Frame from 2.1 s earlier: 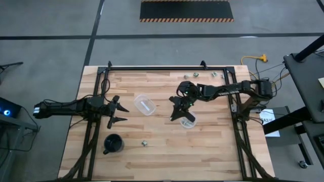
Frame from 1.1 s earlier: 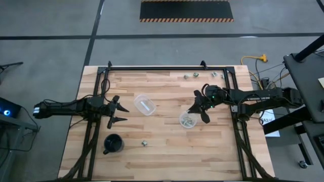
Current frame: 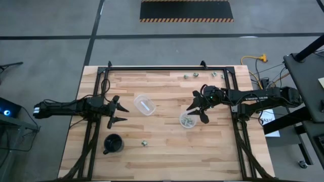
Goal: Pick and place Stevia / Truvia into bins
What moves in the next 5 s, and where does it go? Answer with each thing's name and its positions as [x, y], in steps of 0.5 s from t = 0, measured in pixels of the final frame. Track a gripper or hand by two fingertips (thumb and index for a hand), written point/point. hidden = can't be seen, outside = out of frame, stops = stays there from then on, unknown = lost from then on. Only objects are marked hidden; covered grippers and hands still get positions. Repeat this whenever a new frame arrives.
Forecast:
robot's right gripper: [187, 114]/[186, 111] [186, 102]/[187, 99] [191, 88]/[193, 85] [195, 85]/[197, 83] [210, 80]/[212, 79] [216, 77]/[219, 76] [214, 77]/[217, 76] [210, 69]/[212, 69] [216, 68]/[218, 68] [220, 73]/[223, 72] [221, 74]/[223, 73]

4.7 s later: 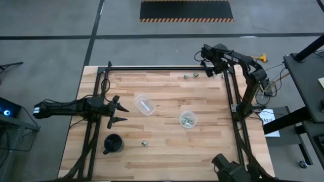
robot's right gripper: [221, 73]/[223, 72] [220, 74]/[223, 73] [219, 75]/[223, 73] [219, 80]/[223, 78] [220, 79]/[223, 77] [219, 78]/[222, 77] [218, 77]/[221, 76] [218, 77]/[220, 77] [211, 74]/[214, 73] [213, 74]/[216, 73] [214, 75]/[218, 74]

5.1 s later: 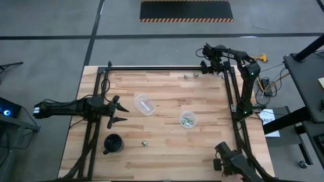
small green and white sweetener packet: [216, 74] hidden hidden hidden [177, 84] [163, 92] [151, 98] [145, 101] [146, 105] [148, 110] [148, 110]
robot's right gripper: [214, 75]/[218, 74] [215, 75]/[216, 75] [213, 74]/[213, 74] [200, 72]/[200, 72] [177, 86]/[177, 86] [163, 92]/[163, 92] [152, 98]/[152, 98] [146, 101]/[146, 101] [145, 102]/[145, 100] [150, 102]/[149, 97] [168, 95]/[169, 90]

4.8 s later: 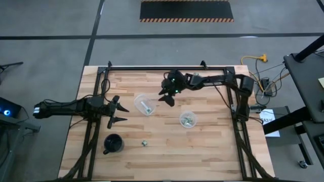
robot's right gripper: [158, 100]/[159, 95] [185, 87]/[187, 82] [203, 77]/[207, 73] [209, 76]/[215, 73] [216, 77]/[222, 75] [217, 77]/[222, 75] [219, 78]/[224, 76] stops

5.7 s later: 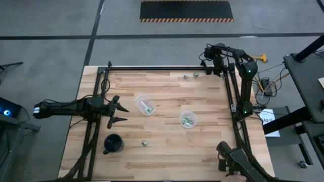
operator's hand: [225, 177]/[241, 175] [222, 176]/[237, 173] [224, 176]/[239, 174] [223, 177]/[238, 174] [220, 176]/[236, 174] [221, 175]/[236, 173] [223, 175]/[239, 172] [225, 176]/[242, 170] [228, 174]/[243, 166] [230, 173]/[242, 162] [230, 173]/[241, 161]
robot's right gripper: [221, 77]/[223, 77] [215, 78]/[217, 78] [218, 76]/[221, 75] [218, 75]/[221, 75] [214, 74]/[217, 73] [217, 70]/[219, 69] [219, 71]/[221, 70] [221, 75]/[223, 73] [223, 73]/[225, 71] [222, 72]/[223, 70] [221, 74]/[222, 72]

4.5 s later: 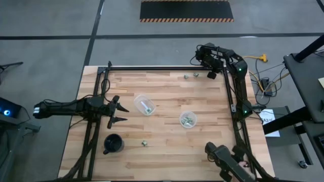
small green and white sweetener packet: hidden hidden hidden hidden hidden hidden hidden [192, 90] [192, 103] [191, 109] [189, 114]
robot's right gripper: [222, 72]/[223, 70] [221, 74]/[222, 72] [221, 75]/[222, 73] [222, 75]/[222, 75] [218, 72]/[218, 72] [214, 72]/[214, 72] [198, 76]/[198, 76] [188, 93]/[188, 93] [191, 105]/[191, 105] [192, 115]/[192, 115] [189, 118]/[189, 118]

